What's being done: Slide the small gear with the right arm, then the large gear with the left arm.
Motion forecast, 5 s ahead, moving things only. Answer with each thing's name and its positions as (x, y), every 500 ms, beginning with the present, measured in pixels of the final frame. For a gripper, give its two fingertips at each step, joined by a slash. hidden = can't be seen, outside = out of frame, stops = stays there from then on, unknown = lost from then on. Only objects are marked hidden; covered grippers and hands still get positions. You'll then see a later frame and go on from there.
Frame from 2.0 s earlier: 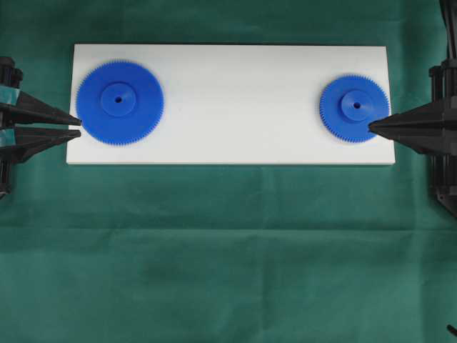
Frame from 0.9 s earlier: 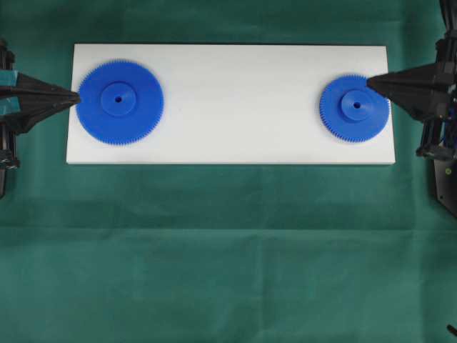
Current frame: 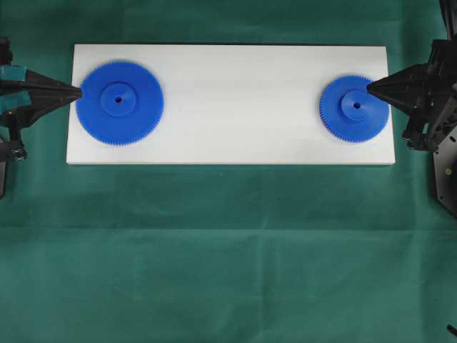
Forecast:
large blue gear: (119, 102) (119, 102) (119, 102) (119, 102) (119, 102) (119, 102) (119, 102) (111, 103) (104, 104) stops
small blue gear: (354, 109) (354, 109) (354, 109) (354, 109) (354, 109) (347, 106) (273, 98) (204, 100) (180, 107) (180, 107) (215, 108)
robot's right gripper: (369, 100)/(379, 79) (368, 115)/(378, 95) (362, 119)/(372, 101) (357, 115)/(368, 98) (357, 116)/(367, 99) (349, 114)/(360, 97) (293, 102)/(303, 84) (196, 115)/(203, 94) (182, 118)/(189, 97) (183, 118)/(189, 97) (203, 119)/(209, 98)

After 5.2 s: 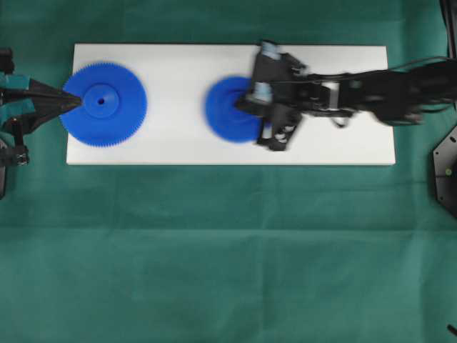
large blue gear: (104, 104) (104, 104) (104, 104) (104, 104) (104, 104) (104, 104) (104, 104) (104, 104) (107, 103) (112, 100) (158, 90)
small blue gear: (239, 109) (316, 113) (348, 115) (352, 111) (355, 108) stops
robot's left gripper: (77, 96)/(77, 96) (76, 96)/(76, 96) (77, 97)/(77, 97) (76, 97)/(76, 97) (76, 97)/(76, 97) (77, 98)/(77, 98) (92, 88)/(92, 88) (102, 83)/(102, 83) (105, 90)/(105, 90) (109, 93)/(109, 93) (157, 86)/(157, 86)
robot's right gripper: (240, 119)/(246, 99) (337, 121)/(348, 105) (355, 123)/(366, 108) (357, 118)/(368, 103) (357, 111)/(369, 96) (359, 92)/(370, 74) (370, 93)/(379, 74) (367, 95)/(377, 76) (366, 97)/(375, 78) stops

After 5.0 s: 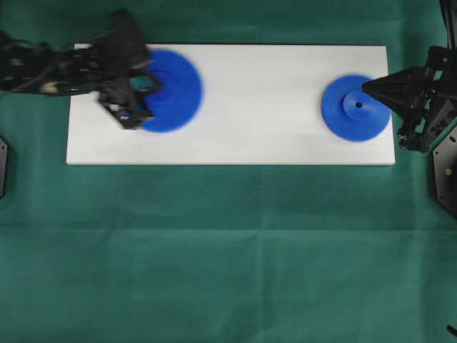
large blue gear: (159, 90) (213, 93) (262, 96) (288, 100) (232, 99) (149, 100) (107, 106) (101, 108) stops
small blue gear: (356, 108) (360, 108) (363, 109) stops
robot's left gripper: (161, 86)/(161, 86) (272, 93)/(272, 93) (298, 96)/(298, 97) (297, 97)/(297, 97) (244, 100)/(244, 100) (137, 93)/(137, 93) (100, 102)/(100, 102) (102, 99)/(102, 99) (113, 76)/(113, 76) (113, 66)/(113, 66) (108, 76)/(108, 76)
robot's right gripper: (365, 99)/(374, 80) (365, 101)/(374, 82) (367, 103)/(376, 83) (369, 103)/(378, 83) (369, 103)/(378, 83) (370, 104)/(378, 84) (370, 105)/(378, 86) (370, 107)/(378, 87) (373, 106)/(381, 85) stops

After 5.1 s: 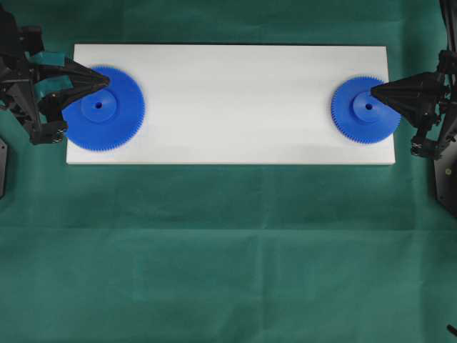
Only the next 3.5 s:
robot's left gripper: (107, 77)/(107, 77) (109, 95)/(109, 95) (108, 111)/(108, 111) (98, 115)/(98, 115) (91, 118)/(91, 118) (91, 122)/(91, 122) (92, 133)/(92, 133) (91, 137)/(91, 137)
robot's right gripper: (375, 104)/(382, 83) (374, 107)/(382, 86) (376, 119)/(381, 97) (380, 123)/(385, 100) (380, 123)/(385, 101) (380, 126)/(384, 104) (379, 139)/(382, 115) (379, 144)/(381, 120)

